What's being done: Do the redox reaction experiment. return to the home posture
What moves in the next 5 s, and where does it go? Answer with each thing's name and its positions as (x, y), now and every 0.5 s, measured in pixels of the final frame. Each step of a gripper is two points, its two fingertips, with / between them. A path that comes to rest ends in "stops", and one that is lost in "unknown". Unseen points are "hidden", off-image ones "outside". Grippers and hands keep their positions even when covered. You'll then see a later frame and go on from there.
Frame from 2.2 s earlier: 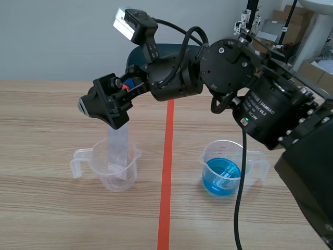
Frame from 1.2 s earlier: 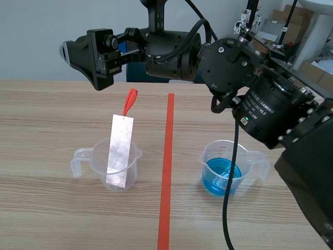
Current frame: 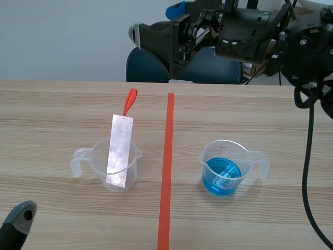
robot's left gripper: outside/(26, 200) (17, 78)/(73, 116) (70, 92)/(118, 135) (76, 115)/(123, 162) (84, 123)/(128, 175) (84, 120)/(128, 171) (84, 116)/(128, 167) (84, 115)/(129, 166) (84, 115)/(129, 166) (84, 115)/(129, 166) (83, 107)/(129, 159)
robot's right gripper: (142, 29)/(175, 13) (205, 62)/(231, 38) (225, 118)/(252, 83) (238, 108)/(274, 70) (268, 110)/(314, 76) (283, 103)/(332, 70) stops

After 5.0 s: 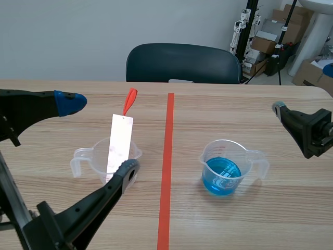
robot's right gripper: (283, 103)/(332, 70) (283, 106)/(332, 73) (277, 123)/(322, 90) (276, 128)/(320, 95) (276, 128)/(320, 94) (275, 133)/(318, 98) (262, 138)/(304, 100) stops

